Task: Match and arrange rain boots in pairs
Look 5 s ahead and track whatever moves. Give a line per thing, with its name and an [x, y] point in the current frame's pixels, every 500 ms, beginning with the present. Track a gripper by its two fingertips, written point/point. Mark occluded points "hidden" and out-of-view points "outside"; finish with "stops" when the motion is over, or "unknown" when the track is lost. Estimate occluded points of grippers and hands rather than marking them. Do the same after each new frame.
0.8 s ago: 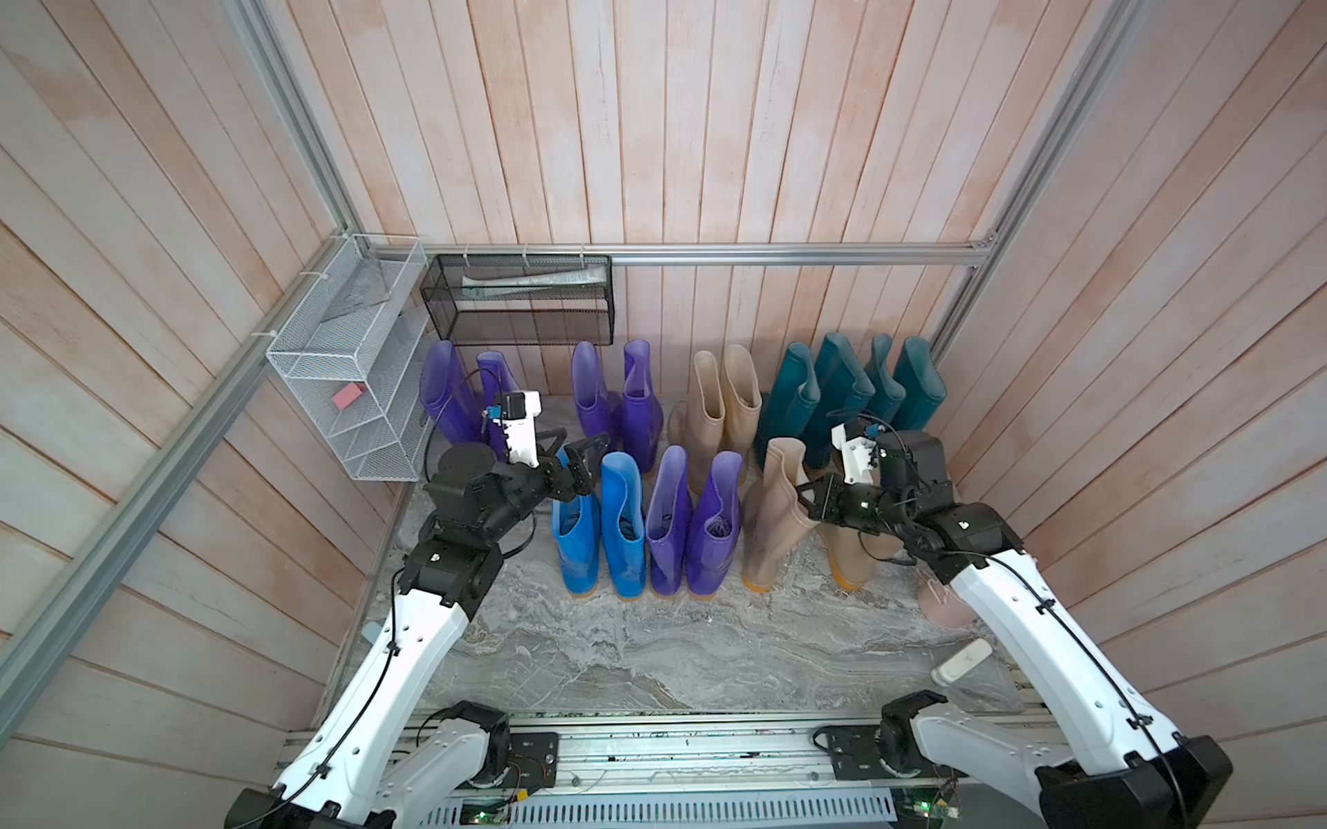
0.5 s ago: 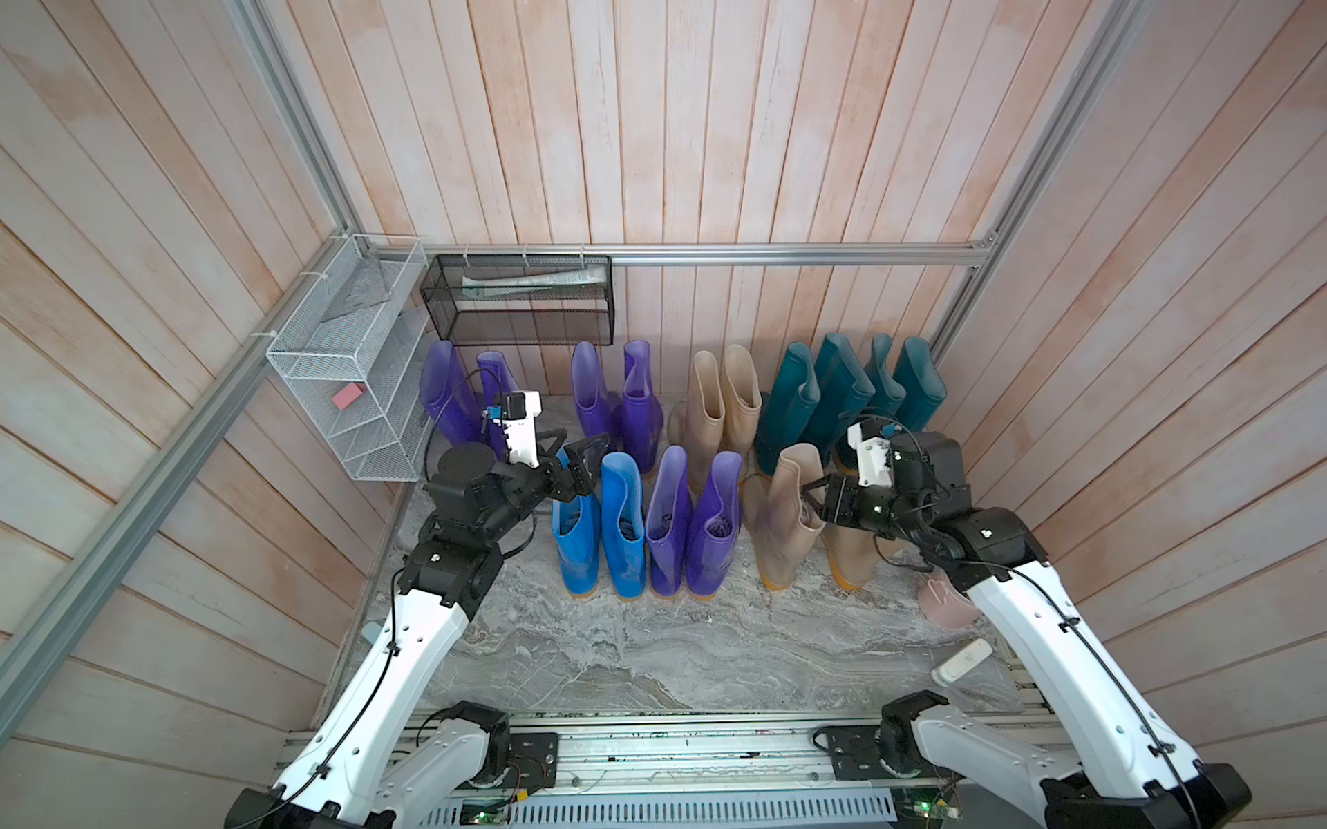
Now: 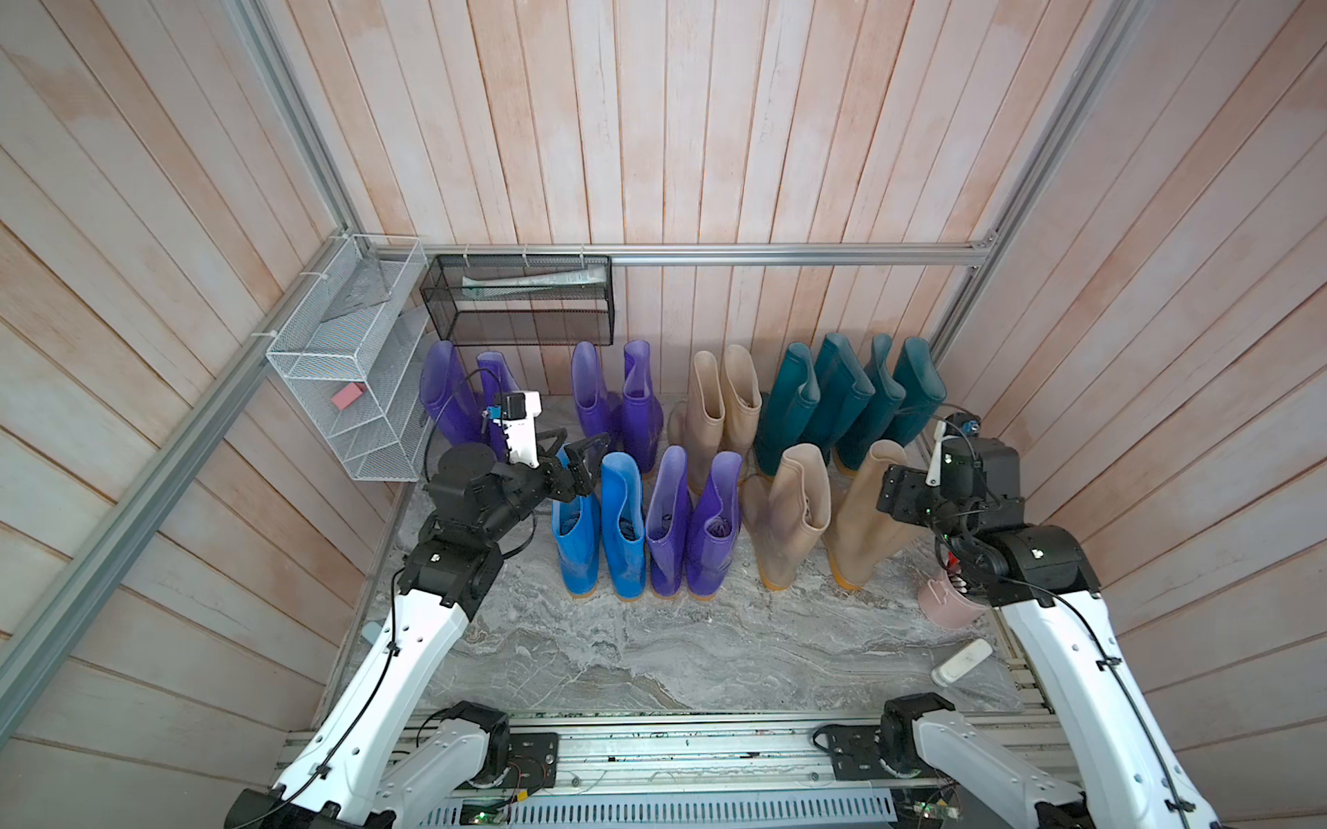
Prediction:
beige rain boot: [867, 518] [851, 514] [815, 512] stops
robot's left gripper: [567, 432]/[607, 438] [567, 432]/[607, 438] [567, 432]/[607, 438] [568, 432]/[608, 438] [567, 432]/[608, 438] [553, 429]/[596, 433] [534, 431]/[581, 431] [525, 432]/[574, 431] [469, 462]/[526, 441] [457, 511]/[510, 485] [447, 545]/[500, 527]
robot's right gripper: [887, 476]/[944, 487] [867, 505]/[870, 505] [818, 499]/[820, 499] [830, 512]/[855, 515] [901, 478]/[926, 487] [861, 530]/[862, 530] [832, 534]/[832, 534] [827, 527]/[827, 527] [872, 461]/[913, 486] [868, 458]/[913, 479] [846, 495]/[897, 499]

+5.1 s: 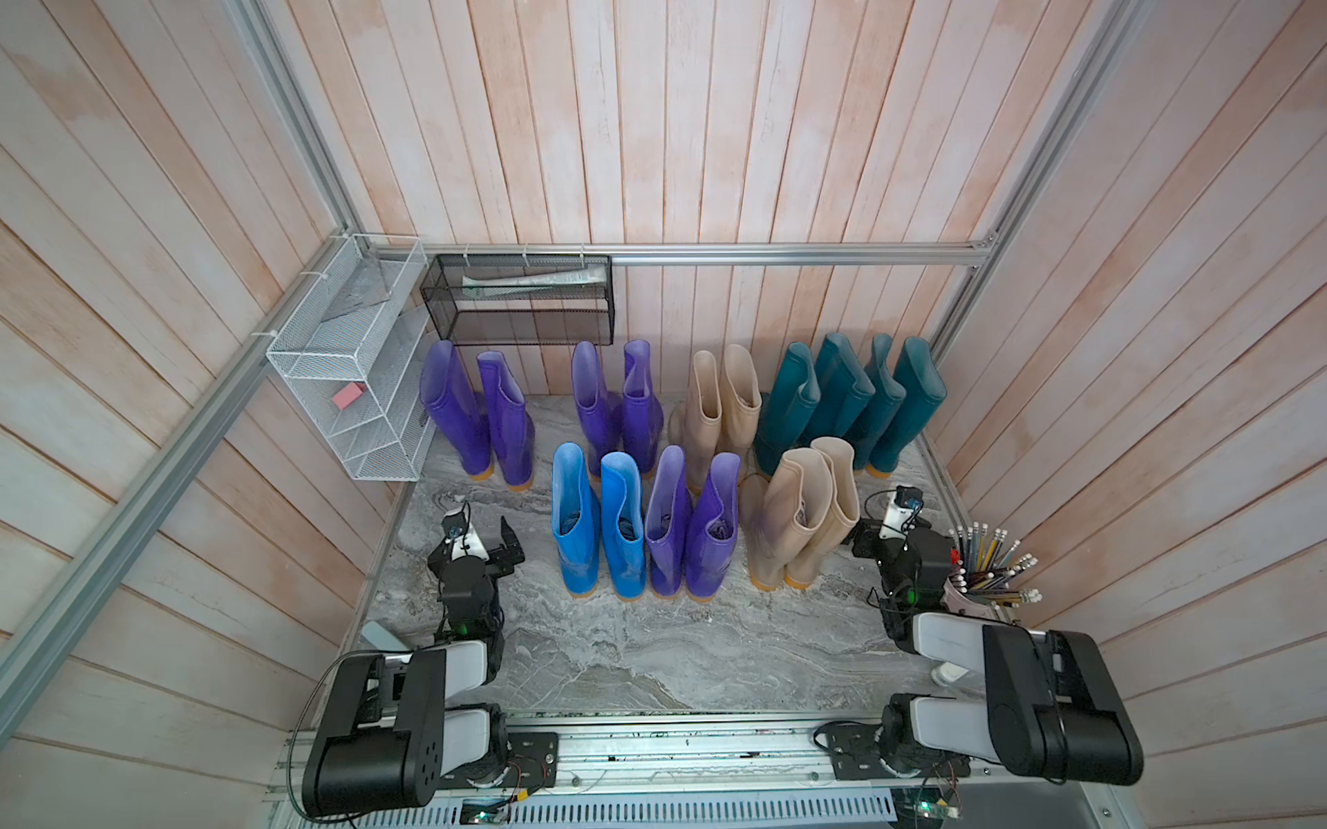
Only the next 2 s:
robot's left gripper: [451, 537]/[503, 521] [478, 511]/[527, 505] stops

